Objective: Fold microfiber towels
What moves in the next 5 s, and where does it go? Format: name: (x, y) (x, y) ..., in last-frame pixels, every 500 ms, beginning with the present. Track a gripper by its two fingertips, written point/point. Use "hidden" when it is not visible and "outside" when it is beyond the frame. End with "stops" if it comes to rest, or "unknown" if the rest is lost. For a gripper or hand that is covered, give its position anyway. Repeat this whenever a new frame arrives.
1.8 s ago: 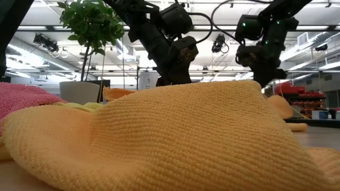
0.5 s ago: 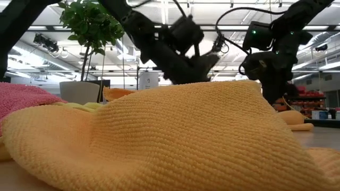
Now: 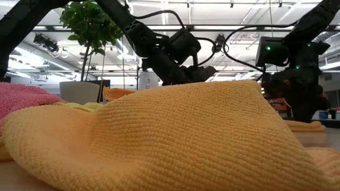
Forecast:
robot's left gripper: (213, 117)/(214, 117) (235, 106)/(235, 105) (230, 117)/(230, 117) (179, 57)/(179, 57) (142, 57)/(143, 56) (145, 59)/(146, 59) (155, 60)/(155, 59) (184, 88)/(190, 79) (188, 78)/(195, 70) (207, 115)/(221, 99) (214, 127)/(231, 111)
robot's right gripper: (303, 128)/(303, 128) (285, 115)/(285, 115) (288, 119)/(288, 119) (252, 100)/(252, 100) (239, 120)/(239, 120) (242, 124)/(242, 124) (229, 117)/(229, 117) (259, 87)/(260, 87) (268, 87)/(269, 88) (300, 104)/(302, 105) (294, 120)/(309, 126)

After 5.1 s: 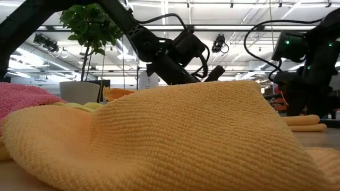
folded orange microfiber towel: (267, 124) (267, 124) (267, 124) (256, 111) (224, 76) (174, 80) (146, 91) (145, 103) (146, 109) hidden hidden
robot's left gripper: (213, 128)/(230, 112) (216, 129)/(227, 119) (222, 128)/(223, 128) (215, 100)/(215, 100) (193, 65)/(193, 65) (150, 68)/(150, 68) (126, 77)/(127, 77) (124, 88)/(125, 88) (121, 88)/(126, 89) (123, 75)/(129, 75) (143, 49)/(146, 45)
robot's right gripper: (293, 123)/(309, 130) (290, 125)/(300, 130) (292, 127)/(292, 127) (269, 102)/(270, 102) (236, 65)/(236, 65) (185, 69)/(185, 69) (161, 83)/(161, 83) (162, 95)/(162, 95) (160, 94)/(165, 97) (167, 75)/(173, 78) (193, 35)/(197, 40)

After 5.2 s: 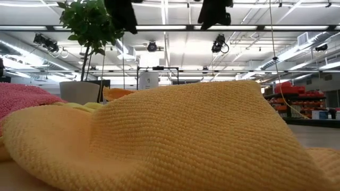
loose orange microfiber towel: (175, 142) (175, 142) (177, 140) (179, 138) (198, 128) (242, 107) (279, 92) (286, 108) (293, 124) (295, 127) (295, 127)
robot's left gripper: (135, 33)/(134, 25) (96, 38)/(89, 30) (80, 65)/(72, 60) (89, 61)/(84, 55) (137, 37)/(135, 31) (203, 17)/(205, 10) (226, 34)/(228, 29) (221, 63)/(226, 56) (251, 86)/(260, 78) (264, 107)/(270, 104) (258, 111)/(262, 110)
robot's right gripper: (200, 23)/(203, 30) (235, 22)/(226, 37) (278, 102)/(260, 105) (254, 120)/(244, 121) (255, 36)/(255, 36) (249, 30)/(249, 30) (310, 12)/(307, 15) (310, 34)/(295, 51) (331, 102)/(328, 110) (315, 120)/(306, 122) (306, 134)/(304, 134)

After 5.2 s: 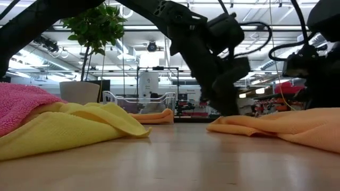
loose orange microfiber towel: (295, 127) (284, 121) (273, 115) (268, 118) (268, 120) (268, 120) (268, 121) (273, 96) (268, 83) (230, 99) (222, 103)
robot's left gripper: (237, 125)/(237, 125) (196, 87)/(196, 87) (187, 46)/(187, 46) (218, 79)/(227, 62) (296, 93)/(318, 70) (305, 131)/(331, 111) (307, 126)/(316, 120) (273, 34)/(274, 33) (207, 22)/(208, 21) (175, 34)/(175, 34) (177, 35)/(177, 35)
robot's right gripper: (301, 127)/(301, 128) (285, 93)/(285, 93) (246, 60)/(247, 60) (233, 95)/(233, 96) (235, 95)/(236, 95) (238, 95)/(238, 95) (236, 94)/(236, 94) (266, 90)/(266, 90) (306, 62)/(306, 63) (339, 41)/(328, 58) (279, 86)/(274, 99)

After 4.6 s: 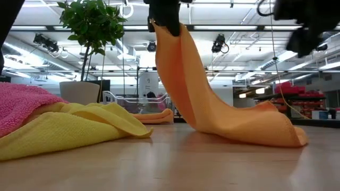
loose orange microfiber towel: (220, 103) (222, 103) (223, 103) (230, 81) (239, 53) (235, 63) (269, 110) (292, 146) (292, 146) (291, 141) (282, 117)
robot's left gripper: (176, 34)/(176, 34) (177, 36)/(177, 35) (177, 37)/(177, 36) (179, 32)/(179, 32) outside (179, 1)/outside (147, 82)/(147, 80) (208, 58)/(207, 50) (311, 105)/outside (312, 190)/outside (198, 95)/(198, 95)
robot's right gripper: (309, 40)/(298, 57) (280, 91)/(275, 105) (269, 115)/(270, 123) (269, 40)/(269, 41) outside outside outside outside outside outside outside

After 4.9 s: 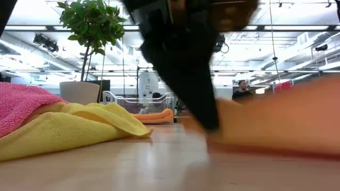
loose orange microfiber towel: (284, 122) (271, 95) (232, 52) (241, 79) (237, 105) (253, 126) (258, 122) (232, 71) (227, 60) (248, 89) (263, 108)
robot's left gripper: (211, 120)/(211, 120) (198, 59)/(199, 59) outside (158, 45)/(158, 45) (169, 53)/(169, 52) (180, 99)/(180, 99) (189, 96)/(189, 96) (193, 18)/(193, 18) (184, 10)/(184, 10) (170, 72)/(170, 71) (197, 83)/(198, 83)
robot's right gripper: outside (295, 46)/(295, 46) outside outside outside outside (311, 96)/(311, 96) (263, 17)/(263, 17) (293, 17)/(293, 17) outside outside

